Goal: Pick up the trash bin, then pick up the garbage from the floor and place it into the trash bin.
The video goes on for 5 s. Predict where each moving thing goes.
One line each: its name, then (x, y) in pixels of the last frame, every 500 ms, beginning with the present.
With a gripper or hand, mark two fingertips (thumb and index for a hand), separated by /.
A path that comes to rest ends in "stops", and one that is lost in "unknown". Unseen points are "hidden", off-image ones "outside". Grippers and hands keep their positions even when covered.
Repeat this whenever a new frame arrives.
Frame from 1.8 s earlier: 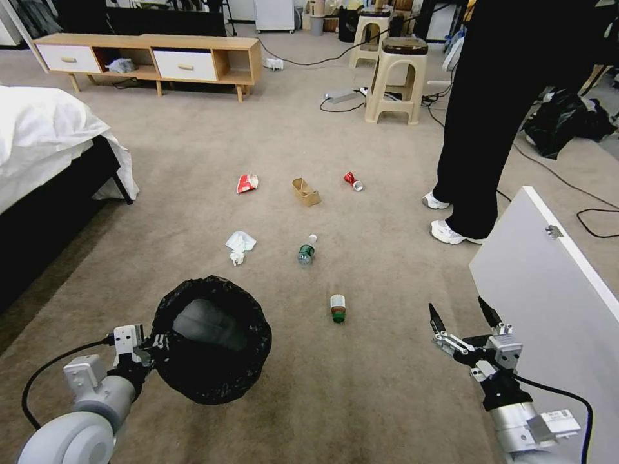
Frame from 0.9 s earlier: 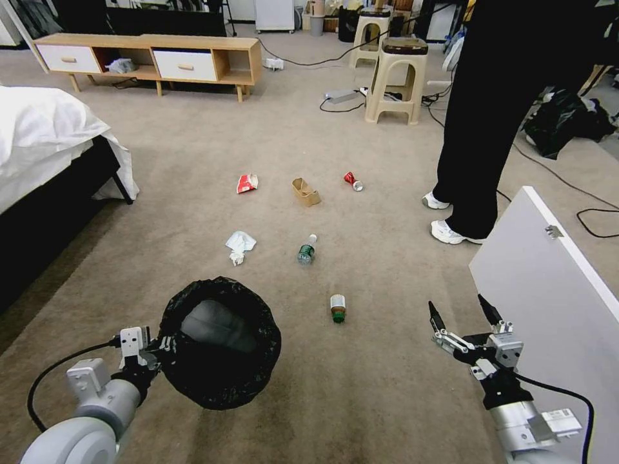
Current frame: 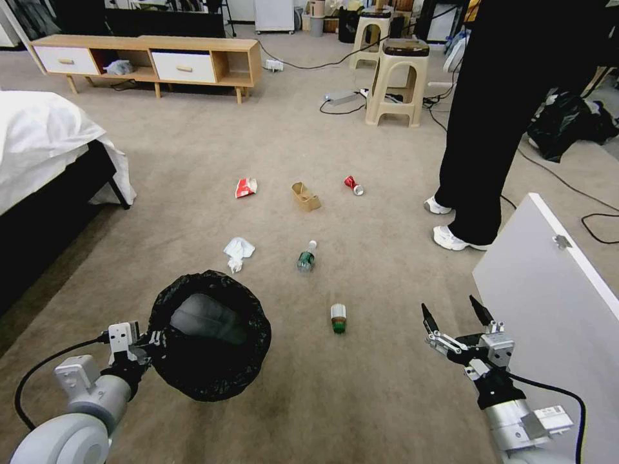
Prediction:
clear bottle with green cap: (339, 310) (339, 321) (341, 328) (342, 337) (344, 353) (344, 360) stops
long black cable: (356, 51) (358, 59) (360, 60) (362, 61) (365, 60) (367, 62) (372, 73) stops
human hand on the left: outside outside outside outside outside outside (483, 16)/(483, 24) (476, 28)/(480, 38) (476, 34)/(478, 41) stops
robot's left gripper: (167, 321)/(168, 321) (167, 321)/(168, 321) (168, 321)/(168, 321) (166, 321)/(167, 321) (166, 322)/(166, 321) (163, 319)/(163, 319) (155, 318)/(155, 318) (156, 318)/(156, 318) stops
robot's right gripper: (472, 300)/(425, 307) (469, 300)/(422, 307) (466, 300)/(419, 308) (463, 300)/(418, 308) (464, 299)/(418, 307) (463, 297)/(417, 305) (450, 288)/(411, 297) (420, 290)/(385, 295) (390, 304)/(357, 302) (379, 325)/(345, 319) (371, 341)/(335, 337)

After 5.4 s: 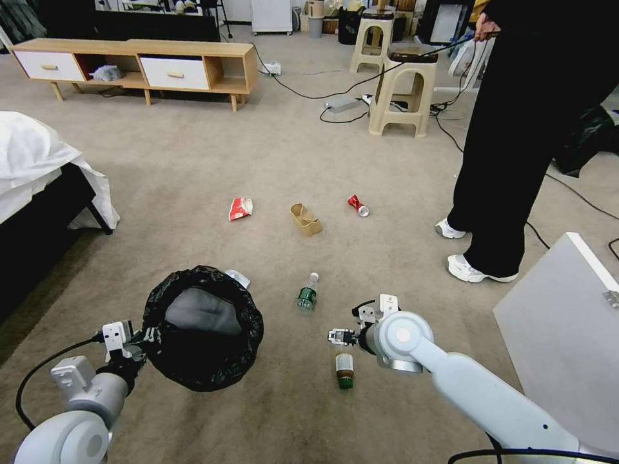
robot's right gripper: (364, 342)/(330, 336) (363, 349)/(329, 341) (361, 358)/(327, 351) (372, 357)/(338, 348) (355, 348)/(323, 341) (356, 348)/(324, 340) (355, 345)/(324, 338) (356, 348)/(325, 340) (358, 352)/(328, 344) (354, 353)/(335, 348) (346, 353)/(337, 351)

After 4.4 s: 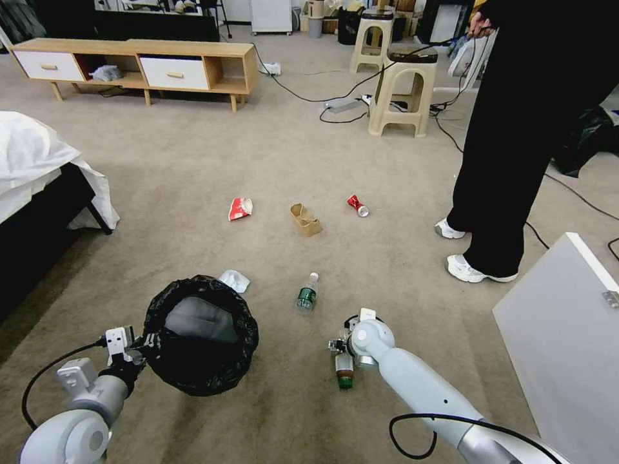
trash bin with black liner: (201, 335) (204, 335) (208, 334) (214, 332) (230, 336) (249, 345) (259, 347) (269, 349) (276, 348) (278, 344) (276, 340)
clear bottle with green cap: (344, 360) (343, 359) (344, 355) (354, 341) (375, 299) (388, 247) (355, 225) (322, 203) (291, 201) (265, 227) (249, 248)
human hand on the left: (470, 30)/(470, 37) (470, 30)/(470, 37) (470, 30)/(470, 37) (470, 30)/(470, 37) (470, 30)/(470, 37) (470, 30)/(470, 37) (469, 29)/(469, 35) (469, 28)/(468, 34) (476, 22)/(477, 28) (497, 8)/(500, 15) (509, 1)/(515, 6)
robot's left gripper: (162, 324)/(163, 324) (164, 325)/(165, 325) (169, 324)/(170, 323) (176, 320)/(177, 320) (193, 322)/(194, 322) (214, 332)/(215, 332) (231, 333)/(231, 333) (237, 332)/(237, 332) (236, 331)/(237, 331) (239, 329)/(240, 329) (235, 325)/(236, 325)
robot's right gripper: (356, 353)/(332, 347) (346, 353)/(337, 350) (345, 348)/(337, 346) (358, 334)/(349, 332) (377, 287)/(367, 285) (404, 223)/(393, 223) (399, 177)/(387, 180) (332, 159)/(319, 165) (272, 187)/(260, 196) (257, 212)/(245, 223) (243, 237)/(232, 248)

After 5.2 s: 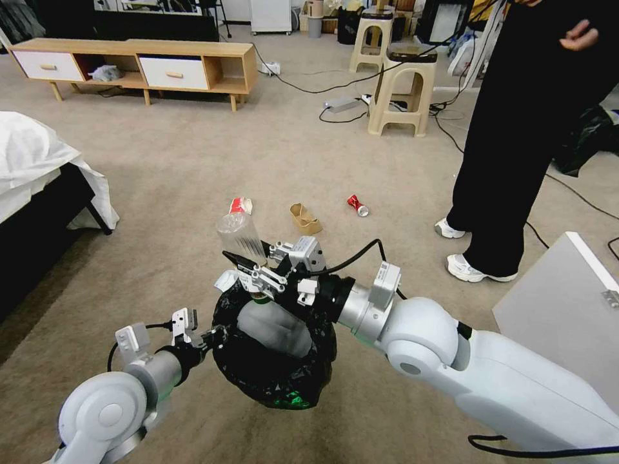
trash bin with black liner: (275, 339) (274, 336) (275, 335) (275, 335) (274, 338) (274, 341) (269, 344) (256, 341) (235, 337) (212, 336) (201, 334)
clear bottle with green cap: (246, 256) (261, 276) (267, 287) hidden hidden hidden hidden (259, 362) (244, 360) (219, 357) (208, 354)
long black cable: (383, 71) (383, 68) (385, 72) (387, 75) (387, 75) (387, 75) (387, 75) (387, 75) (393, 69) (402, 59) (411, 55)
human hand on the left: (513, 0)/(518, 4) (513, 0)/(518, 3) (504, 10)/(511, 32) (507, 21)/(515, 39) (507, 22)/(514, 40) (507, 23)/(514, 41) (507, 23)/(514, 41) (507, 23)/(514, 41) (523, 18)/(529, 34) (549, 10)/(553, 24) (567, 5)/(570, 17)
human hand on the right: (568, 35)/(561, 42) outside (553, 2)/(551, 9) (549, 14)/(552, 23) (550, 16)/(553, 25) (550, 17)/(553, 26) (549, 17)/(552, 26) (551, 18)/(553, 27) outside outside outside
robot's left gripper: (234, 324)/(235, 324) (234, 323)/(234, 322) (235, 322)/(235, 322) (236, 322)/(236, 322) (235, 324)/(236, 323) (235, 328)/(235, 327) (233, 332)/(233, 332) (216, 328)/(217, 328) (184, 325)/(185, 325) (157, 322)/(158, 322) (162, 321)/(162, 321)
robot's right gripper: (241, 246)/(231, 257) (254, 263)/(244, 275) (265, 267)/(246, 292) (275, 268)/(243, 311) (275, 272)/(242, 318) (272, 264)/(240, 313) (282, 249)/(249, 301) (356, 233)/(321, 272) (390, 233)/(353, 255) (384, 254)/(348, 271) (380, 266)/(344, 281)

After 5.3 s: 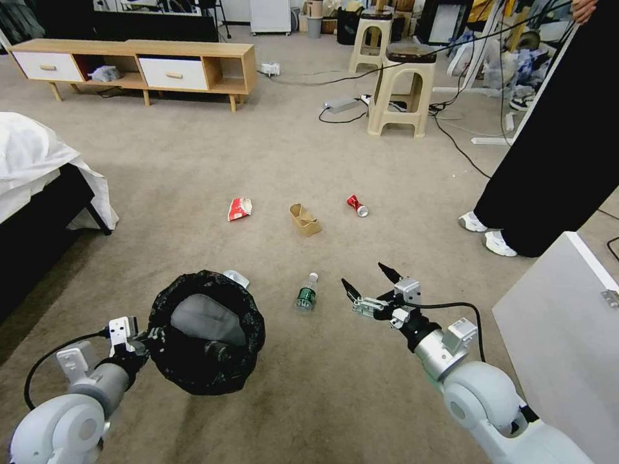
trash bin with black liner: (206, 333) (209, 333) (209, 329) (209, 328) (210, 327) (210, 327) (211, 326) (210, 325) (209, 323) (208, 322) (201, 317)
clear bottle with green cap: (215, 352) (219, 352) (216, 347) (217, 345) (218, 345) (218, 344) (219, 343) (218, 342) (217, 341) (217, 339) (211, 334)
long black cable: (416, 58) (422, 54) (430, 65) (433, 69) (434, 69) (441, 72) (451, 75) (451, 76) (451, 78) (452, 82) (453, 86)
human hand on the left: (572, 5)/(574, 17) (570, 3)/(573, 14) (584, 5)/(587, 18) (583, 8)/(586, 20) (583, 8)/(586, 21) (587, 10)/(590, 22) outside (613, 14)/(615, 26) (613, 14)/(615, 26) outside outside
robot's left gripper: (168, 321)/(168, 321) (171, 321)/(171, 321) (170, 318)/(170, 317) (169, 317)/(170, 317) (171, 316)/(171, 316) (171, 315)/(172, 315) (172, 314)/(173, 314) (172, 314)/(172, 314) (172, 313)/(172, 313) (171, 311)/(171, 311) (166, 307)/(167, 307)

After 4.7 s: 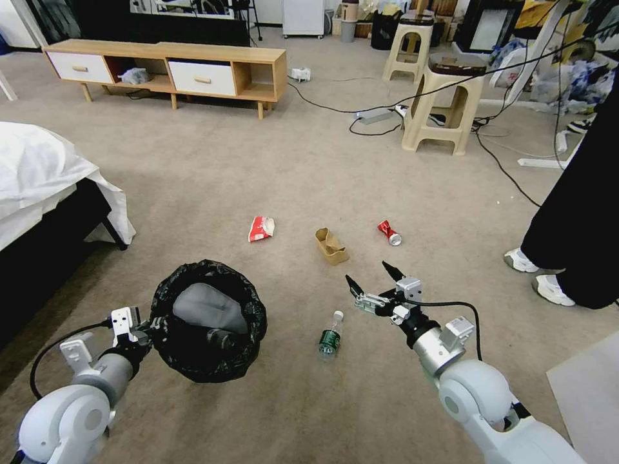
trash bin with black liner: (208, 321) (196, 314) (185, 307) (179, 302) (184, 302) (189, 305) (191, 306) (193, 308) stops
clear bottle with green cap: (217, 338) (207, 332) (197, 325) (193, 321) (198, 321) (202, 322) (204, 324) (207, 325) stops
robot's left gripper: (169, 310)/(170, 310) (155, 302)/(156, 302) (141, 296)/(142, 295) (136, 293)/(137, 293) (146, 294)/(146, 294) (154, 295)/(154, 294) (155, 296)/(156, 296) (158, 299)/(158, 298) (156, 299)/(156, 299) stops
robot's right gripper: (385, 265)/(348, 278) (383, 266)/(347, 280) (381, 268)/(346, 282) (376, 270)/(342, 284) (391, 302)/(357, 311) (388, 350)/(354, 351) (384, 353)/(350, 354) (371, 353)/(337, 353) (350, 368)/(317, 357) (335, 372)/(303, 357) (341, 365)/(310, 348)

